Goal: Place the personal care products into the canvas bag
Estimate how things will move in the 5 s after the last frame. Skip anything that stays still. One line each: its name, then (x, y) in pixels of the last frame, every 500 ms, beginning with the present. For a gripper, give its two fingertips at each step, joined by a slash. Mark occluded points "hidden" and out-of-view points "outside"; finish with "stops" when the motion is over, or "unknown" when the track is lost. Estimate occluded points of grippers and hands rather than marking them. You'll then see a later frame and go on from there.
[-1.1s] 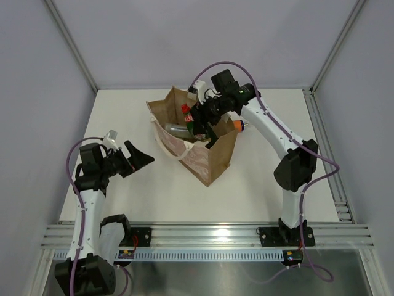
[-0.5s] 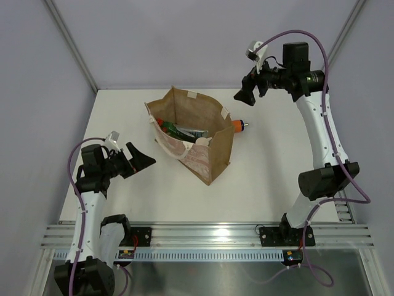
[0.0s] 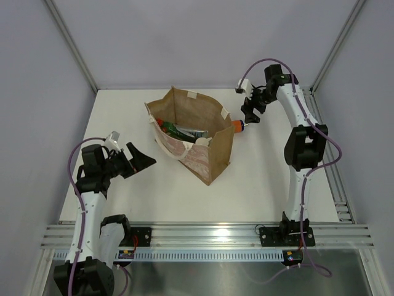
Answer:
orange pump bottle: (234, 126) (234, 126) (235, 130) (251, 127) (251, 101) (205, 101) (197, 115) (196, 126) stops
robot's right gripper: (245, 122)/(249, 106) (233, 136)/(234, 120) (236, 137)/(237, 129) (250, 142)/(256, 137) (250, 118)/(257, 112) (205, 117)/(211, 107) (199, 128)/(207, 119) (202, 128)/(213, 112) (270, 105)/(293, 101) (287, 139)/(312, 142) (292, 142)/(317, 146)

